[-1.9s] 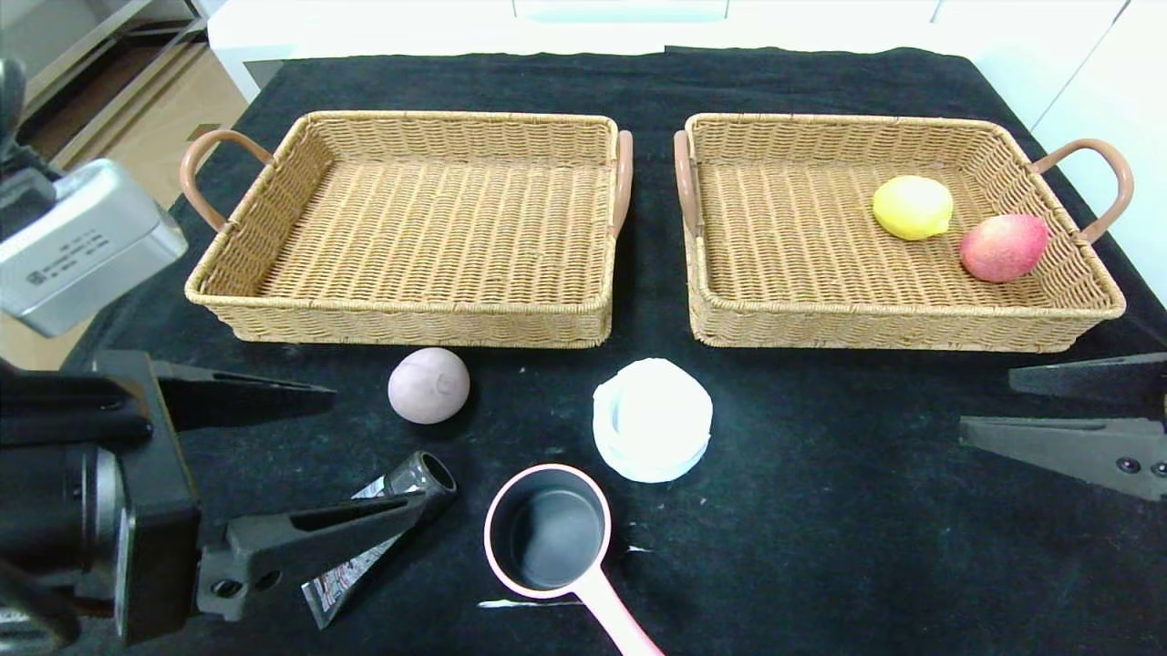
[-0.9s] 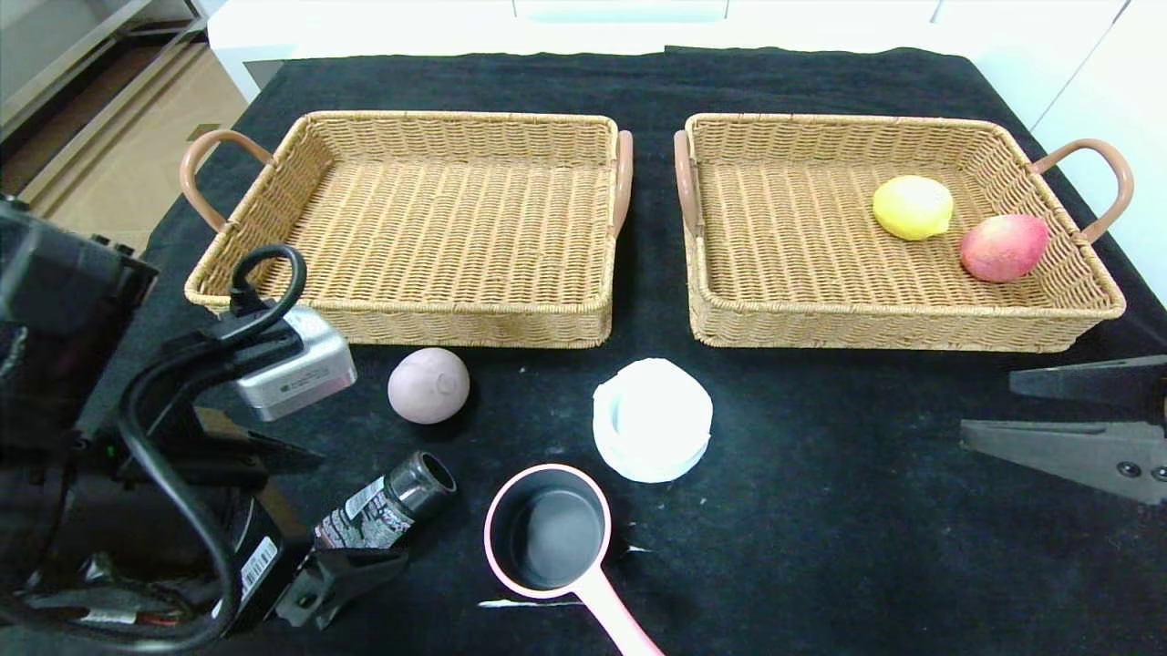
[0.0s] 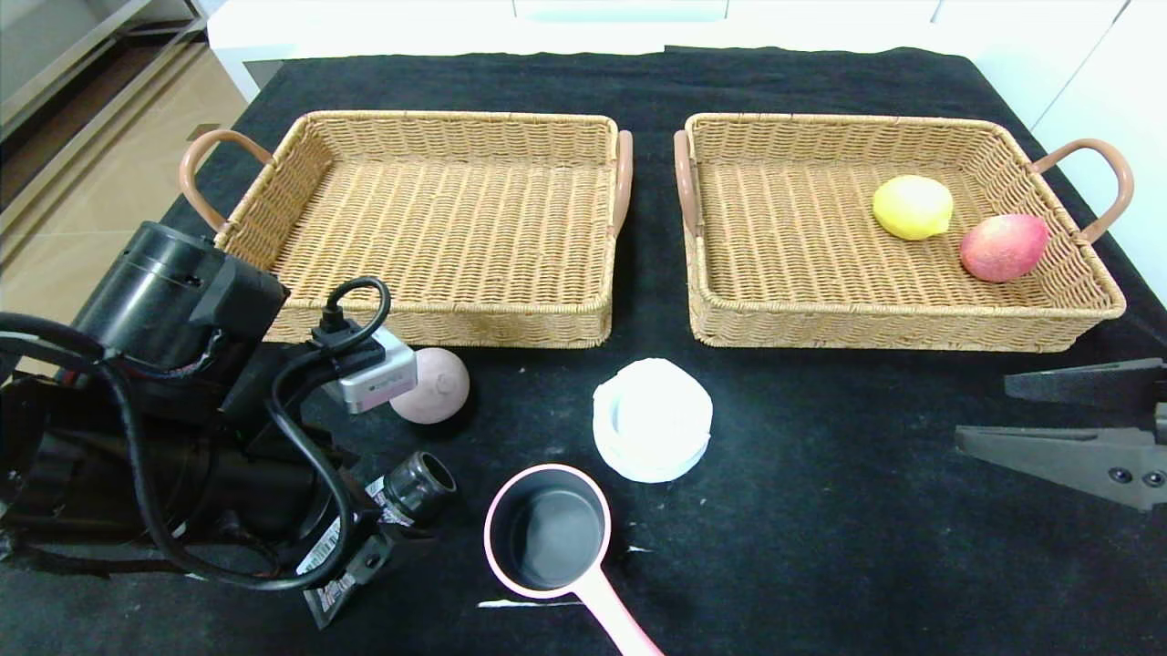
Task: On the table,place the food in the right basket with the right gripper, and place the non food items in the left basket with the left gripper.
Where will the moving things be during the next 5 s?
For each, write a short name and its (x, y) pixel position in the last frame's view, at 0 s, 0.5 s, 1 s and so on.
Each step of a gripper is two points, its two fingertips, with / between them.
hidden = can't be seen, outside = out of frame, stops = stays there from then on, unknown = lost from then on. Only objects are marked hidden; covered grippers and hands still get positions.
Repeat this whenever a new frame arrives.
black cosmetic tube: (372, 536) (372, 536) (372, 536) (372, 536) (371, 535) (368, 533) (366, 530) (359, 524) (353, 491) (348, 383) (343, 276)
robot's left gripper: (350, 464)/(424, 541) (361, 470)/(433, 545) (364, 467)/(436, 539) (364, 464)/(437, 536) (379, 483)/(422, 525) (384, 488)/(416, 520) (385, 483)/(416, 514) (388, 482)/(420, 515) (358, 466)/(392, 505) (345, 404)/(384, 441) (340, 266)/(386, 296)

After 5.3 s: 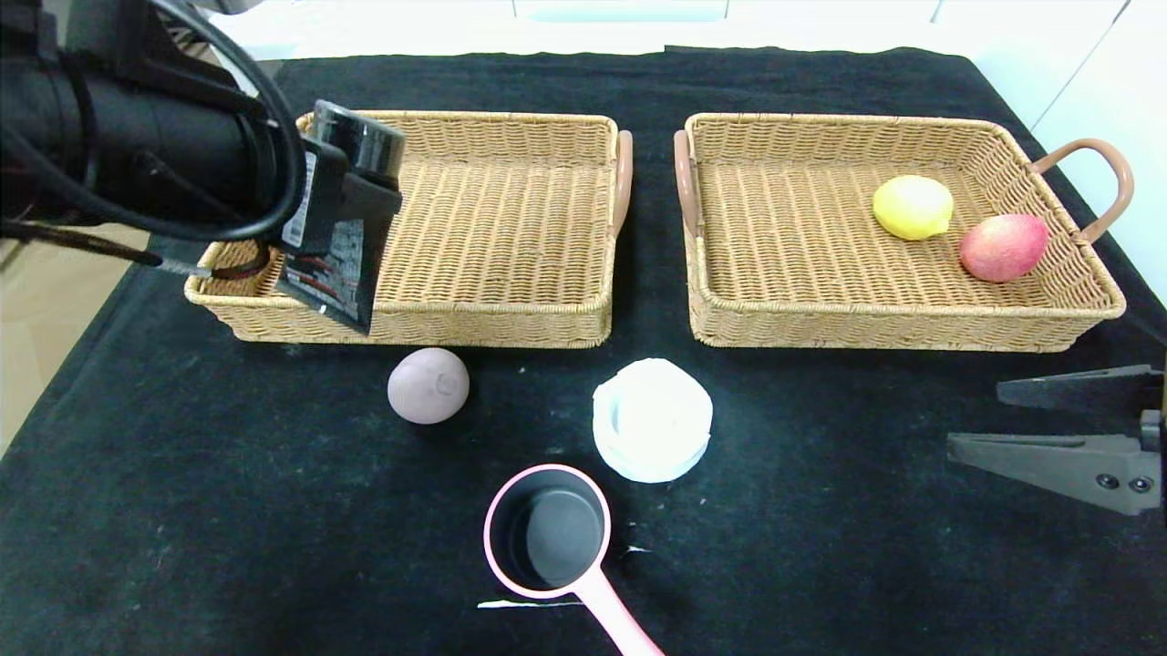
black cosmetic tube: (341, 219) (387, 153) (411, 162) (441, 178) (473, 195) (498, 208) stops
robot's left gripper: (336, 190)/(385, 212) (372, 117)/(419, 130) (395, 129)/(434, 138) (401, 141)/(437, 150) (385, 142)/(451, 158) (376, 143)/(455, 162) (375, 156)/(466, 180) (351, 248)/(457, 269) (366, 355)/(483, 381) (393, 428)/(518, 448) (408, 479)/(531, 502)

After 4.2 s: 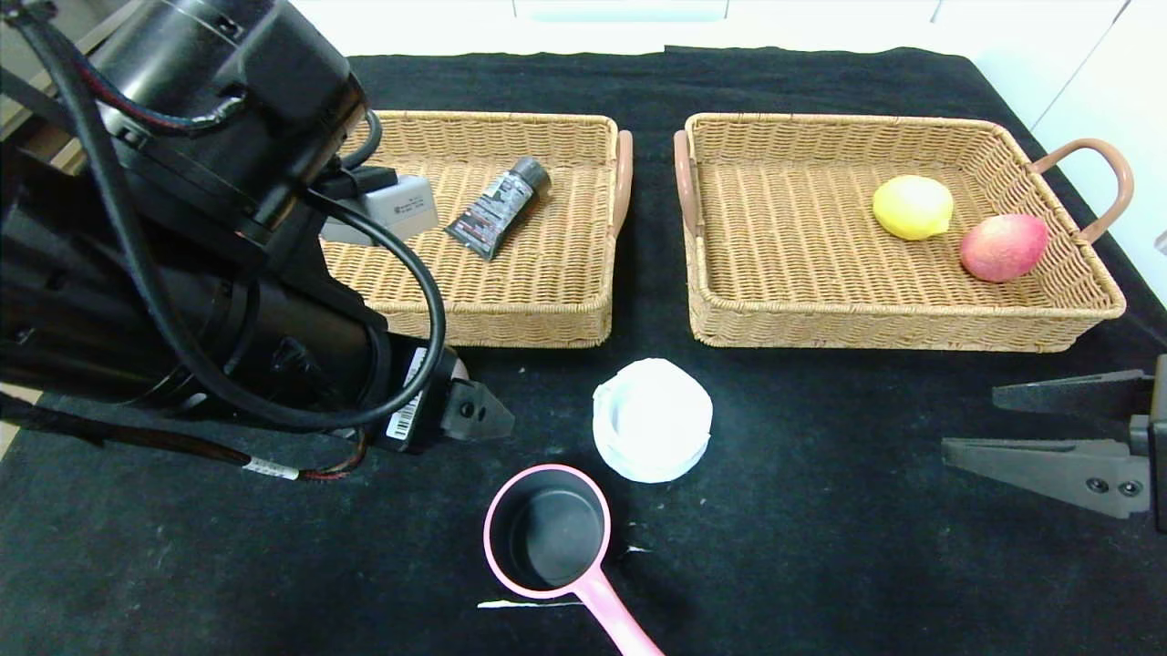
small pink saucepan: (562, 550) (562, 550) (562, 550) (562, 550) (562, 550) (562, 550) (564, 552) (565, 554) (565, 549) (552, 496) (523, 431)
robot's left gripper: (374, 391)/(494, 416) (400, 449)/(523, 472) (414, 491)/(535, 515) (441, 503)/(558, 528) (457, 511)/(570, 535) (467, 518)/(567, 540) (507, 528)/(523, 531) (509, 531)/(518, 533) (509, 530)/(519, 533) (504, 501)/(514, 503) (472, 407)/(483, 409)

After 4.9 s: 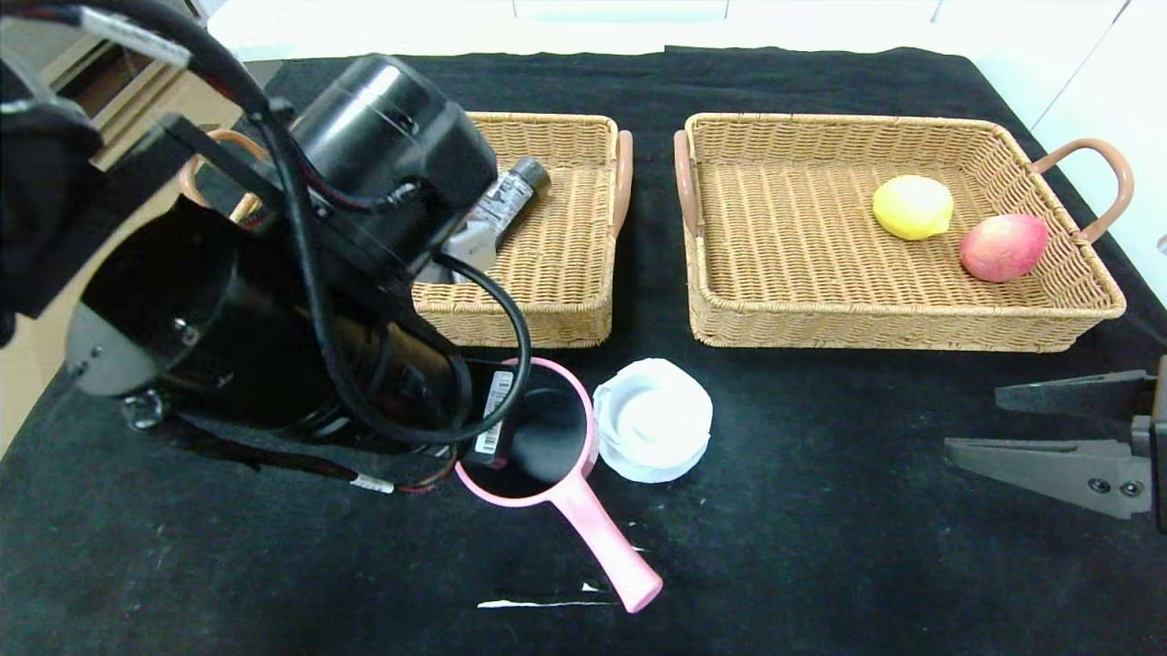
small pink saucepan: (542, 457) (473, 357) (408, 257) (371, 179) (354, 164) (356, 183) (359, 201) (361, 219) stops
robot's left gripper: (478, 439)/(489, 441) (437, 343)/(448, 343) (358, 270)/(369, 269) (322, 202)/(331, 199) (314, 183)/(321, 180) (321, 195)/(328, 192) (309, 203)/(338, 192) (295, 212)/(353, 189) (289, 212)/(359, 185) (298, 204)/(377, 175) (345, 239)/(436, 212)

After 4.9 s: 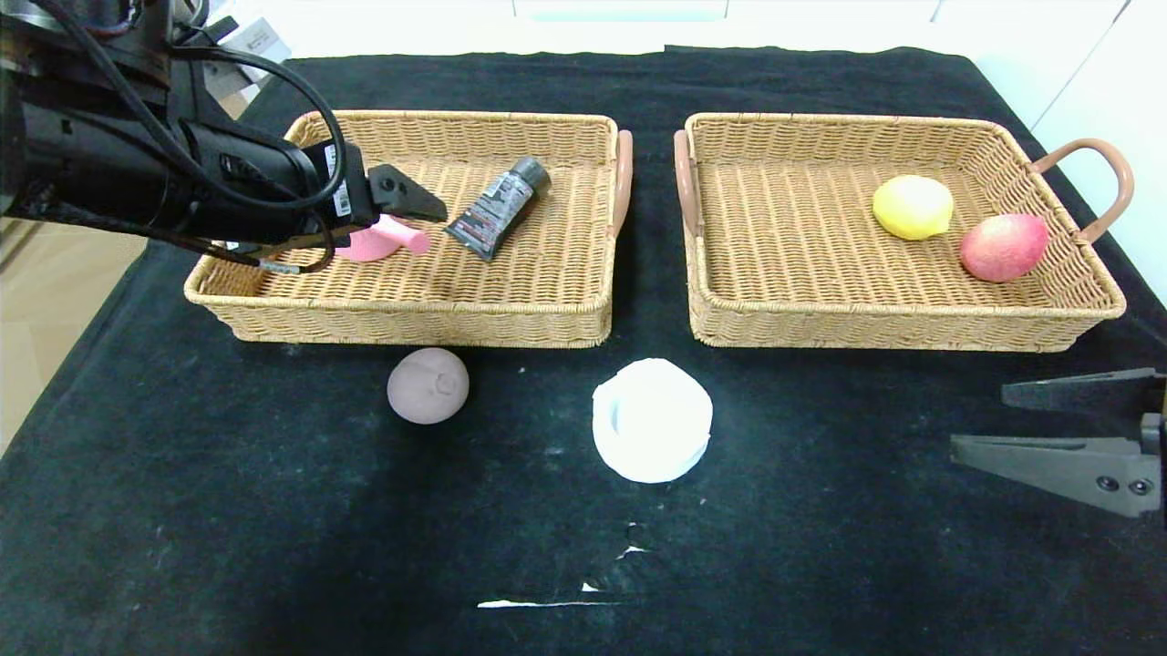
white plastic bowl: (653, 419) (653, 419) (653, 419) (653, 419) (653, 419) (653, 419) (653, 419) (655, 420) (636, 427) (624, 430) (625, 429)
robot's left gripper: (339, 234)/(427, 205) (388, 293)/(494, 283) (438, 348)/(549, 356) (478, 379)/(586, 396) (510, 386)/(615, 406) (521, 390)/(624, 410) (519, 394)/(620, 415) (523, 401)/(623, 422) (551, 408)/(596, 417) (573, 413)/(579, 415) (578, 415)/(584, 417)

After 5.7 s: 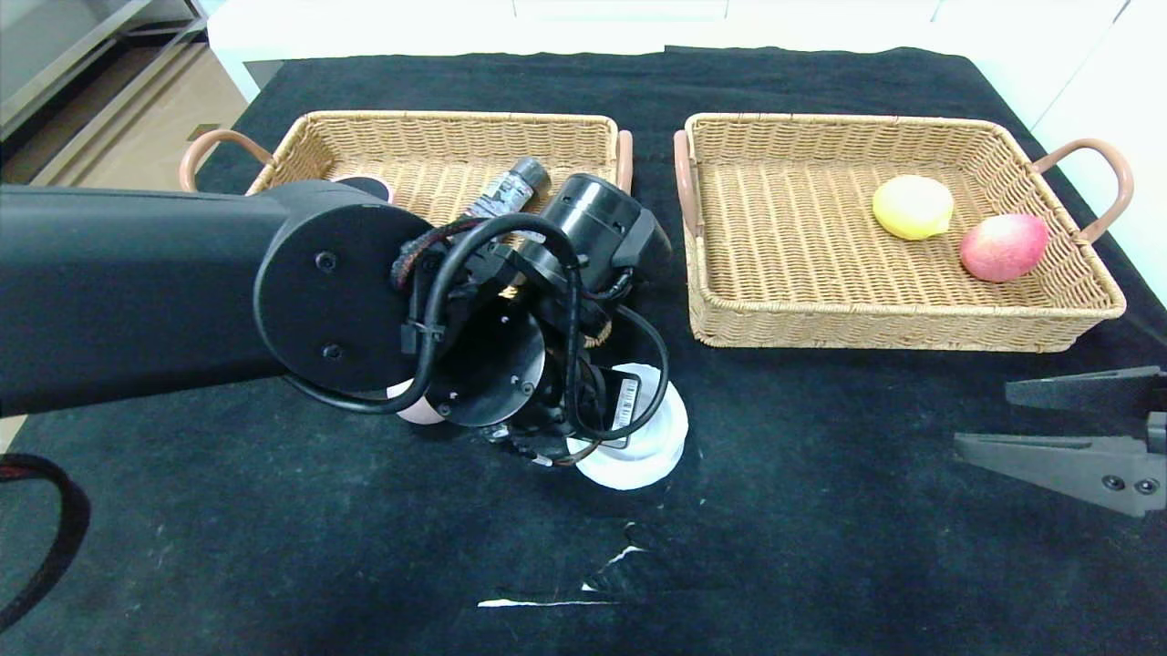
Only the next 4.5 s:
white plastic bowl: (627, 426) (626, 411) (624, 403) (552, 314) (480, 219) (444, 173) (427, 163) (417, 203) (420, 244) (421, 244)
robot's left gripper: (578, 405)/(585, 406) (574, 389)/(581, 390) (567, 380)/(574, 381) (494, 297)/(501, 297) (415, 207)/(422, 207) (388, 166)/(394, 165) (372, 158)/(377, 156) (346, 164)/(387, 155) (331, 168)/(401, 153) (326, 176)/(413, 165)

